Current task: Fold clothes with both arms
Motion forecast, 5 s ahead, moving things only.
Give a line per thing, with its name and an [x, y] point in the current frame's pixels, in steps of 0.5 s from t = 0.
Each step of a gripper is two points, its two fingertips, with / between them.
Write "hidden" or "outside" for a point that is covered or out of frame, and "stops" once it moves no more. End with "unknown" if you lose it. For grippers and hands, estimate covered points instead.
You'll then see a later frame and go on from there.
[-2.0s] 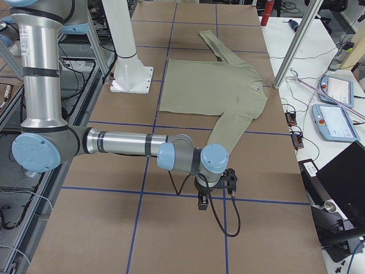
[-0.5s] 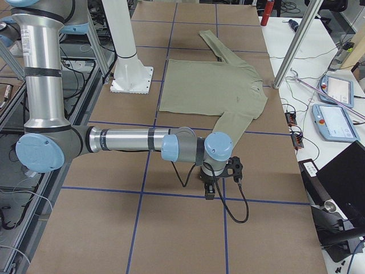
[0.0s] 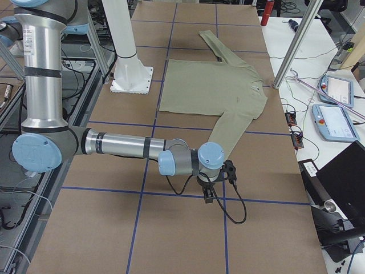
robot's right gripper: [203, 178]/[207, 197] [204, 177]/[207, 196] [204, 174]/[206, 192] [208, 170]/[210, 187] [206, 170]/[208, 187] [205, 171]/[206, 187] [204, 171]/[206, 187] [204, 174]/[205, 184] [204, 177]/[204, 178] [207, 165]/[207, 165] [222, 132]/[222, 132]

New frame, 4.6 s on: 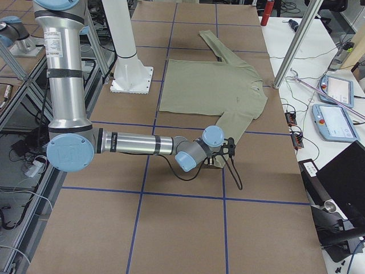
olive green long-sleeve shirt: [217, 91] [217, 89] [216, 87] [214, 85] stops
robot's right gripper: [209, 157]/[209, 157] [226, 120]/[226, 120] [233, 84]/[233, 84] [228, 58]/[228, 59] [221, 58]/[221, 58] [224, 59]/[224, 60] [226, 54]/[226, 55] [224, 55]/[224, 56] [219, 50]/[222, 56] [220, 49]/[224, 57] [229, 55]/[232, 63]

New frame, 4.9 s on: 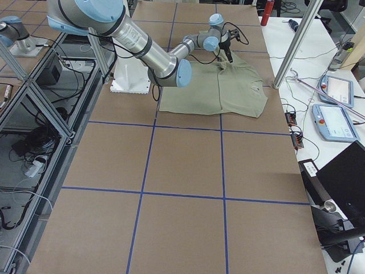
robot's left gripper: outside/[216, 0] [215, 8]/[215, 13] [208, 18]/[211, 23] [205, 23]/[208, 28] [204, 25]/[207, 31] [202, 28]/[205, 33] stops
robot's right gripper: [228, 53]/[231, 62] [230, 63]/[232, 73] [227, 78]/[229, 88] [225, 84]/[227, 96] [222, 85]/[224, 97] stops

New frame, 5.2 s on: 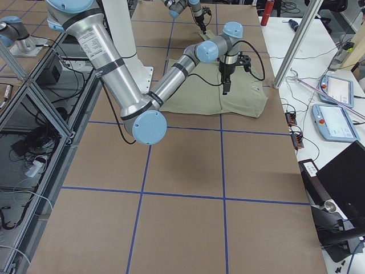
robot's left gripper: [202, 31]/[204, 34] [203, 32]/[203, 33] [203, 32]/[203, 32] [206, 30]/[206, 31] [216, 33]/[216, 33] [227, 40]/[227, 40] [234, 52]/[234, 52] [227, 70]/[227, 70] [215, 87]/[215, 87] [210, 93]/[213, 95] [207, 87]/[211, 91]
robot's right gripper: [222, 83]/[224, 94] [223, 83]/[225, 95] [223, 83]/[225, 95] [219, 89]/[221, 101] [212, 106]/[215, 119] [206, 126]/[209, 140] [204, 132]/[207, 147] [204, 132]/[207, 147] [205, 131]/[207, 146] [206, 130]/[208, 145] [206, 127]/[209, 142]

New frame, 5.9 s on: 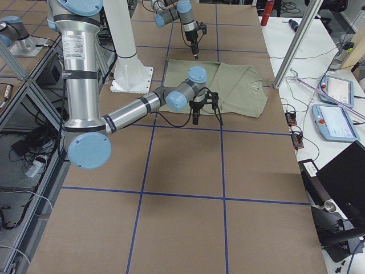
robot's left gripper: [198, 54]/[197, 59] [192, 44]/[190, 50] [190, 41]/[188, 46] [190, 40]/[188, 45] [190, 39]/[188, 45] [190, 39]/[188, 44] [190, 38]/[188, 44] [190, 38]/[187, 43] [189, 38]/[187, 43] [189, 38]/[187, 43] [189, 41]/[188, 47]
robot's right gripper: [197, 110]/[196, 124] [180, 103]/[177, 115] [165, 101]/[162, 112] [163, 103]/[161, 114] [164, 105]/[161, 115] [164, 105]/[162, 114] [164, 105]/[162, 113] [163, 106]/[161, 114] [163, 107]/[161, 114] [162, 109]/[162, 110] [163, 104]/[162, 105]

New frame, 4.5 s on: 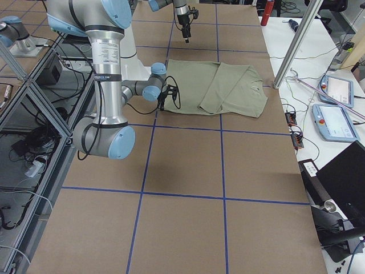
robot's left gripper: [189, 38]/[187, 43] [189, 41]/[188, 47] [179, 49]/[180, 55] [168, 57]/[168, 64] [169, 58]/[170, 64] [170, 58]/[170, 64] [170, 59]/[170, 64] [169, 60]/[170, 64] [169, 60]/[170, 63] [169, 61]/[170, 63] [169, 60]/[169, 60]
robot's right gripper: [162, 109]/[162, 110] [163, 104]/[162, 105] [164, 101]/[164, 101] [165, 99]/[165, 100] stops

